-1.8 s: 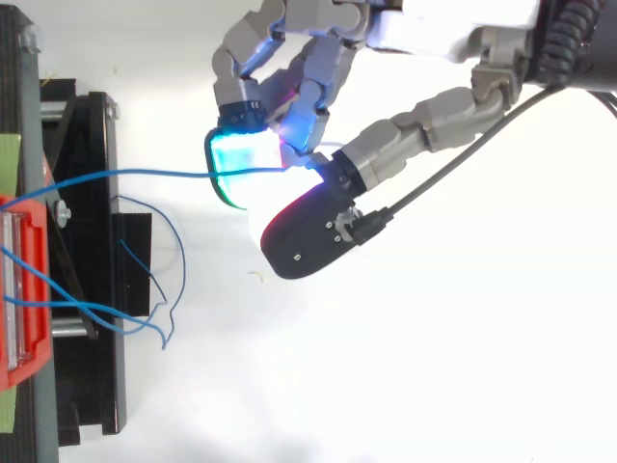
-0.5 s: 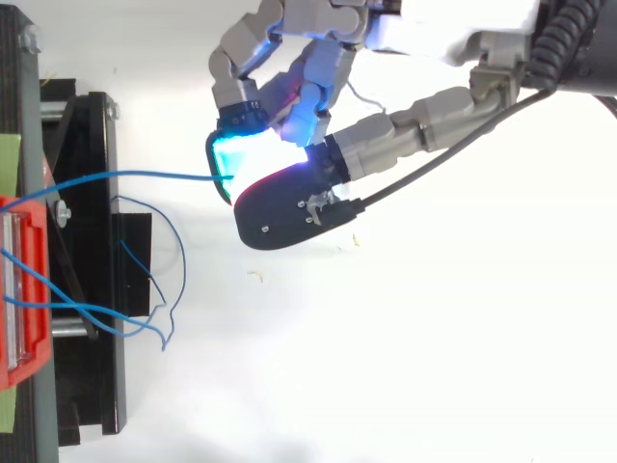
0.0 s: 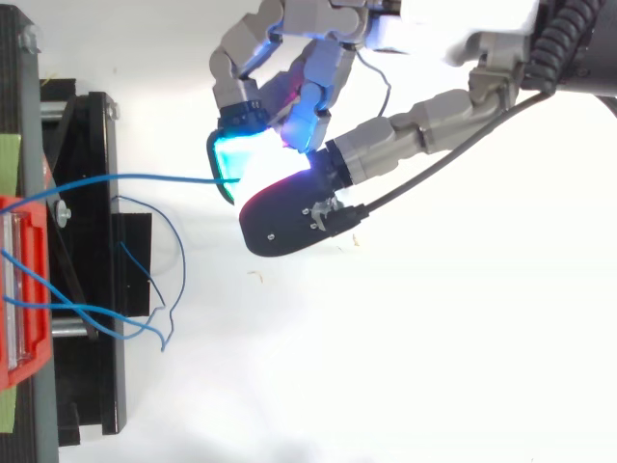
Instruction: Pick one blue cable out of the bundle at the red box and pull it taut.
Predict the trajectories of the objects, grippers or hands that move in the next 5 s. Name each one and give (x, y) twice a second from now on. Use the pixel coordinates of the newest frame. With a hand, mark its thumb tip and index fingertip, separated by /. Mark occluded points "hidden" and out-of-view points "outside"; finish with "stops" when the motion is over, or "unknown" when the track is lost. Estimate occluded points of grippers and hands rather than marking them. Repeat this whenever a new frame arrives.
blue cable: (201, 180) (204, 206) (202, 202) (198, 198) (194, 195) (193, 193) (195, 191) (196, 188) stops
robot hand: (245, 232)/(244, 203) (272, 264)/(249, 202) (263, 253)/(250, 200) (255, 244)/(251, 198) (248, 234)/(250, 197) (239, 219)/(249, 197) (246, 232)/(248, 198) (253, 245)/(248, 198) (251, 246)/(247, 199) (249, 243)/(248, 199) (248, 241)/(249, 199)

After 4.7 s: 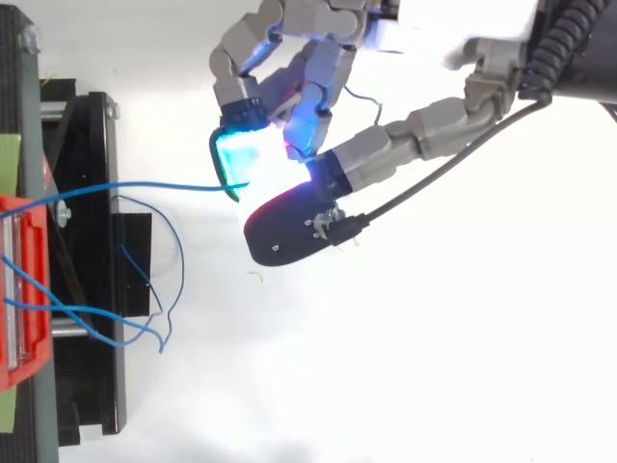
blue cable: (201, 188) (199, 187) (197, 186) (195, 186) (193, 185) (185, 194) stops
robot hand: (249, 243)/(249, 199) (247, 240)/(250, 199) (245, 237)/(251, 200) (244, 238)/(251, 200) (243, 238)/(252, 200) (262, 247)/(259, 210) stops

